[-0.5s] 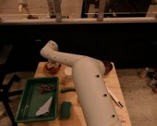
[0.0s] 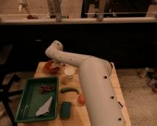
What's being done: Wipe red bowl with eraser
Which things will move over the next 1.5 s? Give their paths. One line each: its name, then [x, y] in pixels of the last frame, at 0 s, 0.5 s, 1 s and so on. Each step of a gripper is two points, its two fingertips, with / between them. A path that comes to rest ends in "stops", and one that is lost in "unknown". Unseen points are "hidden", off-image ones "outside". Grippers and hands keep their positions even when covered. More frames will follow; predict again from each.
white eraser: [56, 65] [55, 64] [54, 64] [52, 66]
robot's right gripper: [59, 64]/[59, 63] [59, 63]/[59, 62] [57, 62]/[57, 62] [56, 64]/[56, 63]

